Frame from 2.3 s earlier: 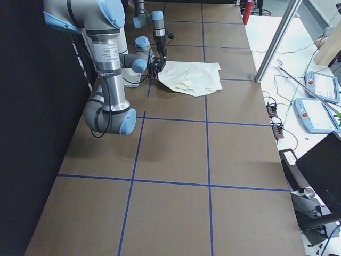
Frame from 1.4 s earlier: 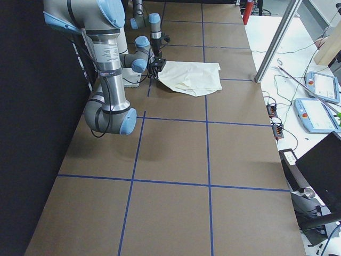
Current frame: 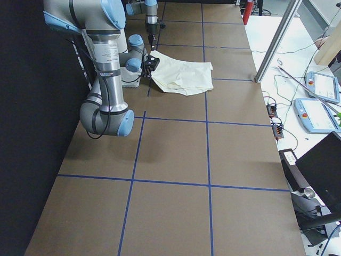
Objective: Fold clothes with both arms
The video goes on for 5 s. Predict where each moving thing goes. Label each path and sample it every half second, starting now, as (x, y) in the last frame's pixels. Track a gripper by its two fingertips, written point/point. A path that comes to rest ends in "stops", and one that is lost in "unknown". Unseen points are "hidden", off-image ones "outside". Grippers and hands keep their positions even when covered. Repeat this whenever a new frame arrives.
cream white garment: (182, 75) (186, 76) (189, 76) (191, 77) stops
robot's left gripper: (153, 51)/(153, 51) (167, 46)/(167, 47) (189, 47)/(189, 47) (199, 52)/(199, 52) (204, 56)/(204, 56) (209, 55)/(209, 55) (202, 54)/(202, 54) (194, 60)/(194, 60) (190, 62)/(190, 62) (182, 61)/(182, 61) (177, 61)/(177, 61)
robot's right gripper: (151, 77)/(151, 77) (163, 69)/(163, 69) (182, 72)/(181, 72) (193, 76)/(193, 77) (198, 82)/(198, 82) (201, 85)/(201, 85) stops

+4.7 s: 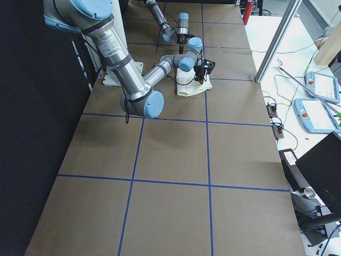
robot's left gripper: (180, 61)/(180, 61) (175, 59)/(175, 59) (182, 57)/(182, 57) (184, 63)/(184, 63) (181, 65)/(181, 65) (180, 64)/(180, 64) (178, 62)/(178, 62) (174, 53)/(174, 53) (181, 32)/(181, 32) (190, 10)/(190, 10) outside
robot's right gripper: (202, 83)/(202, 83) (202, 83)/(202, 84) (204, 80)/(202, 85) (208, 74)/(202, 83) (208, 73)/(202, 83) (208, 73)/(202, 82) (208, 72)/(202, 82) (208, 74)/(202, 84) (207, 90)/(203, 102) (209, 119)/(208, 134) (200, 141)/(201, 158)

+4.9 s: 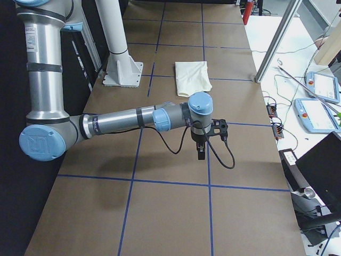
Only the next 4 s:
robot's right gripper: (200, 140)/(201, 157) (198, 144)/(199, 161) (197, 145)/(198, 162) (197, 145)/(198, 162) (194, 145)/(194, 163) (192, 150)/(192, 168) (189, 153)/(191, 170) stops

